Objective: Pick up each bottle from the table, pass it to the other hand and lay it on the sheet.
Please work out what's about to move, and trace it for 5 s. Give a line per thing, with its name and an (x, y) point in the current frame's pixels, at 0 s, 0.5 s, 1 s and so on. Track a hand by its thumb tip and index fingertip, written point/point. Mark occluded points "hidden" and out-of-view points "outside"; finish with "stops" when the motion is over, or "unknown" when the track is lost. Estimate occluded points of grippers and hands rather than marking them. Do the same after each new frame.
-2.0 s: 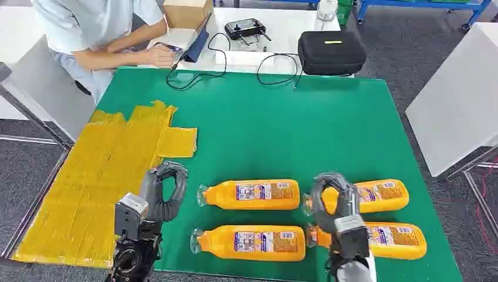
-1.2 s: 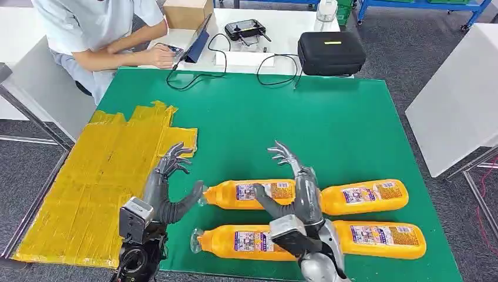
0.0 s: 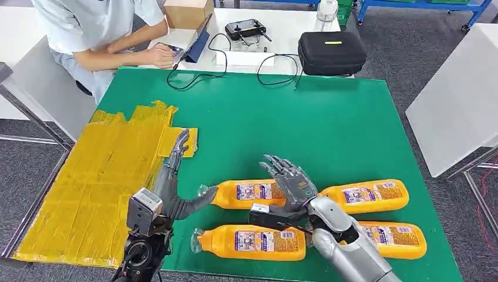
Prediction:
orange detergent bottle: (251, 195) (251, 191) (251, 189) (251, 187) (251, 187) (249, 188) (245, 158) (247, 147) (239, 150) (204, 158) (196, 157)
left robot hand: (216, 188)/(188, 131) (217, 187)/(189, 130) (217, 186)/(190, 130) (218, 184)/(191, 128) (220, 184)/(193, 128) (220, 184)/(193, 128) (206, 179)/(182, 128) (195, 173)/(172, 123) (193, 167)/(174, 119) (197, 161)/(187, 111) (197, 159)/(191, 116)
right robot hand: (261, 207)/(260, 163) (267, 206)/(264, 167) (269, 206)/(266, 168) (271, 203)/(267, 170) (271, 203)/(266, 170) (270, 203)/(267, 171) (262, 190)/(272, 153) (261, 185)/(276, 146) (254, 186)/(269, 147) (228, 193)/(239, 152) (220, 192)/(231, 150)

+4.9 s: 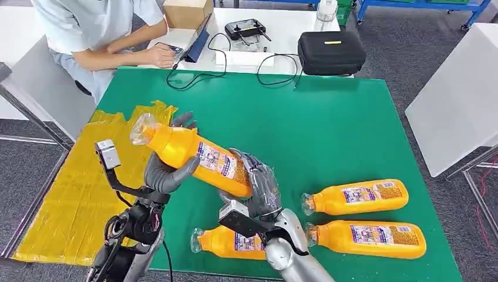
orange detergent bottle: (196, 157) (195, 157) (190, 155) (158, 142) (134, 138) (122, 148) (116, 162) (119, 172) (123, 171) (127, 168) (128, 169)
left robot hand: (197, 159)/(191, 114) (195, 157)/(189, 124) (193, 153)/(184, 122) (171, 148)/(153, 110) (155, 151)/(144, 114) (147, 163)/(152, 134) (140, 170)/(143, 144) (141, 179)/(144, 152) (145, 182)/(148, 149) (149, 183)/(152, 143) (155, 183)/(158, 146)
right robot hand: (220, 192)/(231, 150) (219, 192)/(229, 150) (218, 194)/(229, 148) (230, 190)/(258, 137) (242, 187)/(286, 129) (250, 187)/(300, 127) (249, 189)/(298, 128) (248, 189)/(294, 128) (245, 190)/(289, 128) (242, 189)/(284, 127) (241, 189)/(283, 128)
human hand on the left: (166, 48)/(176, 53) (166, 48)/(176, 53) (166, 48)/(176, 54) (160, 47)/(167, 52) (156, 47)/(160, 51) (157, 48)/(164, 54) (159, 48)/(172, 56) (159, 45)/(173, 53) stops
human hand on the right: (106, 49)/(97, 52) (106, 49)/(97, 52) (106, 49)/(97, 52) (103, 50)/(95, 54) (100, 51)/(92, 55) (98, 52)/(89, 56) (98, 52)/(89, 56) (97, 52)/(88, 56) (96, 53)/(87, 57) stops

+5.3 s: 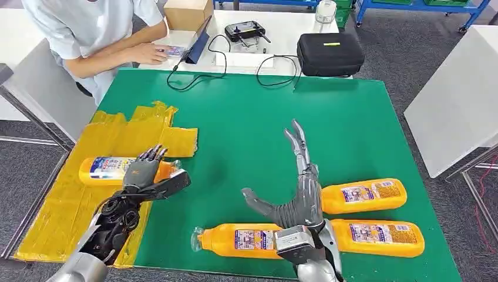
orange detergent bottle: (128, 171) (128, 171) (128, 171) (128, 171) (128, 171) (128, 171) (128, 171) (128, 171) (128, 171) (128, 171) (153, 123)
orange detergent bottle: (251, 242) (251, 242) (251, 242) (250, 242) (250, 240) (250, 238) (244, 226) (233, 204) (241, 176) (254, 160) (237, 158)
left robot hand: (163, 181)/(166, 149) (167, 179)/(165, 142) (178, 178)/(169, 134) (188, 183)/(175, 132) (185, 188)/(173, 136) (183, 193)/(170, 140) (185, 193)/(173, 141) (181, 185)/(165, 137) (171, 176)/(151, 134) (167, 175)/(146, 136) (179, 173)/(161, 133)
right robot hand: (243, 190)/(285, 130) (247, 191)/(289, 133) (244, 209)/(268, 154) (244, 238)/(238, 187) (261, 250)/(249, 203) (279, 261)/(260, 218) (272, 248)/(255, 208) (258, 231)/(250, 191) (256, 212)/(264, 170) (262, 199)/(279, 159) (248, 196)/(263, 155)
human hand on the left: (158, 45)/(170, 48) (157, 45)/(170, 47) (156, 44)/(170, 46) (158, 44)/(171, 45) (159, 41)/(171, 43) (160, 39)/(170, 41) (158, 41)/(167, 43) (158, 40)/(166, 42) (129, 74)/(143, 73) (117, 146)/(104, 165) (144, 116)/(143, 133)
human hand on the right: (93, 54)/(85, 58) (93, 54)/(84, 58) (92, 54)/(83, 58) (92, 54)/(83, 58) (91, 54)/(82, 58) (90, 54)/(82, 58) (89, 56)/(80, 61) (89, 56)/(81, 62) (86, 58)/(85, 69) stops

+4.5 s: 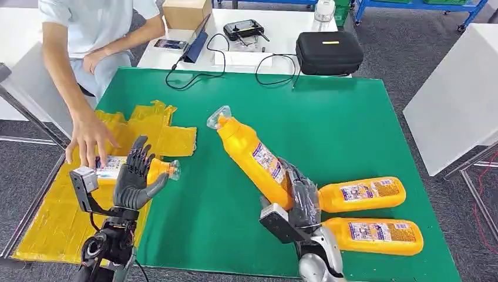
orange detergent bottle: (128, 171) (153, 123) (179, 76) (184, 66) stops
orange detergent bottle: (254, 160) (237, 158) (221, 155) (195, 166) (185, 170) (183, 172) (170, 161) (146, 151) (131, 154) (124, 164) (121, 175)
left robot hand: (167, 175)/(146, 136) (179, 173)/(161, 133) (191, 172)/(176, 129) (192, 170)/(189, 124) (187, 170)/(186, 128) (185, 169)/(185, 137) (180, 157)/(168, 133) (163, 157)/(158, 128) (151, 166)/(156, 135) (146, 174)/(150, 146) (143, 183)/(146, 156)
right robot hand: (262, 199)/(279, 159) (248, 196)/(263, 155) (235, 194)/(247, 151) (215, 204)/(224, 160) (207, 207)/(215, 163) (205, 208)/(212, 164) (208, 214)/(220, 163) (230, 203)/(258, 148) (248, 191)/(286, 136) (256, 187)/(296, 131) (256, 187)/(296, 131)
human hand on the left: (117, 146)/(104, 165) (144, 116)/(143, 133) (172, 85)/(181, 101) (164, 61)/(174, 72) (152, 37)/(159, 42) (154, 39)/(162, 44) (153, 35)/(161, 40) (152, 36)/(160, 41) (153, 37)/(162, 42) (155, 37)/(165, 42) (156, 39)/(166, 44)
human hand on the right: (84, 60)/(88, 73) (87, 58)/(88, 70) (90, 55)/(89, 67) (90, 52)/(85, 62) stops

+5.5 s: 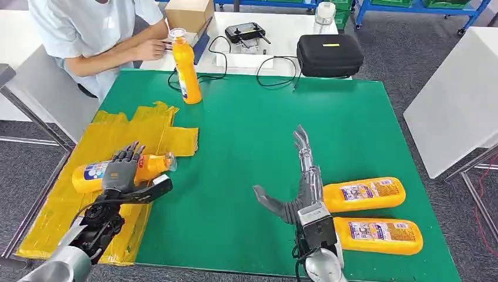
left robot hand: (144, 185)/(144, 146) (155, 185)/(153, 148) (159, 185)/(164, 148) (144, 182)/(151, 136) (125, 178)/(132, 122) (165, 182)/(150, 126) (174, 185)/(157, 129) (177, 186)/(160, 132) (180, 187)/(164, 135) (181, 188)/(166, 138) (182, 188)/(167, 139)
right robot hand: (254, 187)/(294, 133) (254, 188)/(294, 134) (254, 188)/(293, 135) (268, 200)/(286, 148) (285, 214)/(278, 164) (362, 214)/(353, 163) (377, 213)/(368, 162) (379, 211)/(371, 163) (375, 207)/(369, 164) (372, 210)/(364, 171) (371, 211)/(362, 174)
human hand on the left: (158, 40)/(167, 45) (158, 40)/(167, 45) (157, 39)/(166, 43) (157, 39)/(166, 43) (158, 38)/(167, 43) (157, 38)/(166, 43) (154, 36)/(163, 41) (151, 35)/(160, 39) (143, 41)/(153, 44) (127, 69)/(134, 77) (113, 151)/(109, 169)
human hand on the right: (93, 55)/(86, 61) (93, 55)/(86, 61) (91, 54)/(84, 60) (92, 53)/(85, 59) (93, 52)/(86, 58) (91, 53)/(84, 58) (91, 53)/(84, 59) (90, 55)/(86, 63) (88, 62)/(92, 74) stops

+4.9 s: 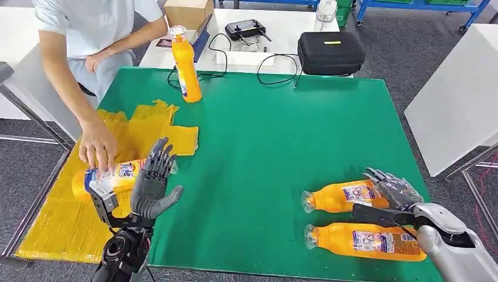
orange detergent bottle: (124, 177) (124, 157) (136, 114) (147, 72) (149, 63) stops
orange detergent bottle: (356, 196) (356, 196) (341, 178) (325, 160) (325, 138) (290, 137) (246, 149) (212, 165) (202, 170) stops
left robot hand: (182, 188)/(167, 139) (182, 187)/(167, 139) (186, 187)/(173, 138) (190, 188)/(178, 137) (212, 192)/(203, 138) (230, 193)/(223, 136) (235, 192)/(227, 135) (230, 191)/(224, 135) (226, 191)/(220, 137) (224, 190)/(218, 144) (223, 188)/(212, 153)
right robot hand: (371, 211)/(363, 174) (370, 210)/(362, 174) (353, 197)/(353, 161) (336, 183)/(343, 148) (319, 165)/(343, 136) (283, 166)/(308, 139) (247, 181)/(266, 149) (223, 204)/(232, 163) (215, 208)/(224, 167) (212, 207)/(223, 168) (211, 206)/(223, 168)
human hand on the left: (114, 154)/(111, 171) (109, 139)/(100, 162) (118, 93)/(118, 108) (127, 47)/(135, 54) (133, 47)/(142, 52) (135, 49)/(144, 55) (135, 49)/(145, 55) (153, 41)/(164, 46) (162, 36)/(171, 42) stops
human hand on the right: (87, 59)/(92, 72) (87, 59)/(92, 72) (88, 57)/(89, 68) (89, 55)/(86, 63) (88, 55)/(82, 60) (88, 55)/(81, 60) (89, 55)/(82, 60) (95, 52)/(87, 56) (101, 50)/(92, 54) stops

